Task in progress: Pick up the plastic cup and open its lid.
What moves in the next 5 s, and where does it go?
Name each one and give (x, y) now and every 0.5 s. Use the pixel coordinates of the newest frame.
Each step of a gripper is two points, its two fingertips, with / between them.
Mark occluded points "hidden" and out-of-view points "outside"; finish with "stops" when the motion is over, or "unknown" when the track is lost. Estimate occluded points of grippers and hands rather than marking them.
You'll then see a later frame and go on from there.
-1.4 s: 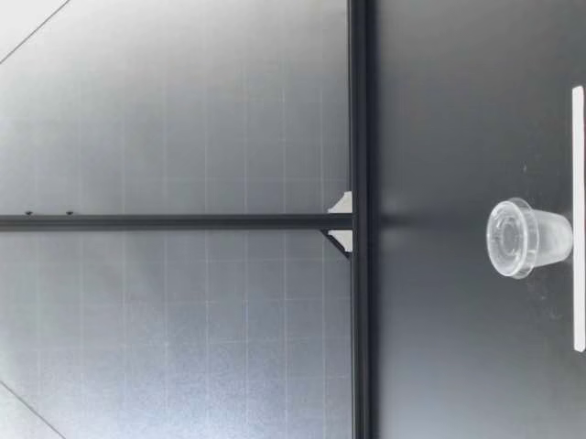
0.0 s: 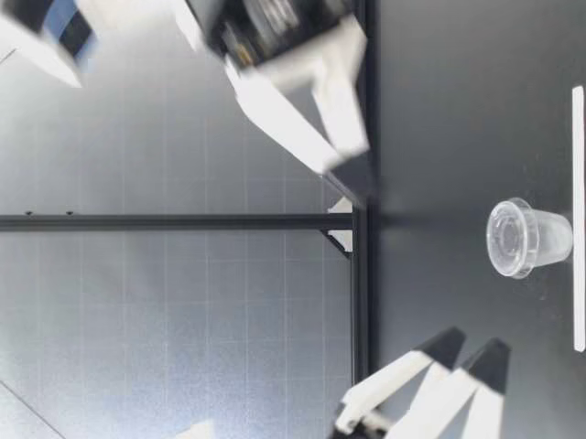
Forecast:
clear plastic cup with lid: (528, 238) (528, 238) (528, 238) (530, 221) (530, 228) (529, 236) (514, 240) (353, 230) (267, 238) (241, 241) (236, 237)
robot's left gripper: (442, 331)/(493, 353) (478, 297)/(537, 313) (494, 276)/(555, 288) (502, 252)/(565, 257) (508, 238)/(570, 241) (513, 232)/(567, 233) (525, 235)/(556, 235) (378, 214)/(388, 212) (265, 240)/(260, 243) (265, 239)/(260, 243) (254, 231)/(247, 234)
robot's right gripper: (336, 182)/(336, 182) (436, 217)/(436, 217) (466, 209)/(466, 209) (488, 185)/(488, 185) (494, 189)/(494, 189) (494, 204)/(494, 204) (421, 193)/(421, 193) (198, 134)/(197, 135) (260, 124)/(188, 143) (271, 165)/(184, 168) (249, 183)/(161, 183)

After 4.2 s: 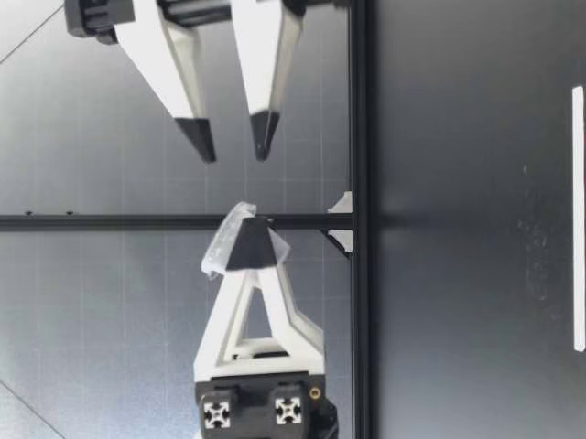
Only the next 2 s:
clear plastic cup with lid: (244, 243) (239, 239) (234, 235) (228, 239) (221, 243)
robot's left gripper: (265, 239)/(260, 243) (261, 237)/(255, 240) (263, 230)/(257, 232) (291, 227)/(288, 229) (262, 233)/(263, 237)
robot's right gripper: (254, 137)/(170, 145) (260, 176)/(171, 177) (217, 177)/(130, 171) (167, 126)/(89, 113) (239, 139)/(214, 143)

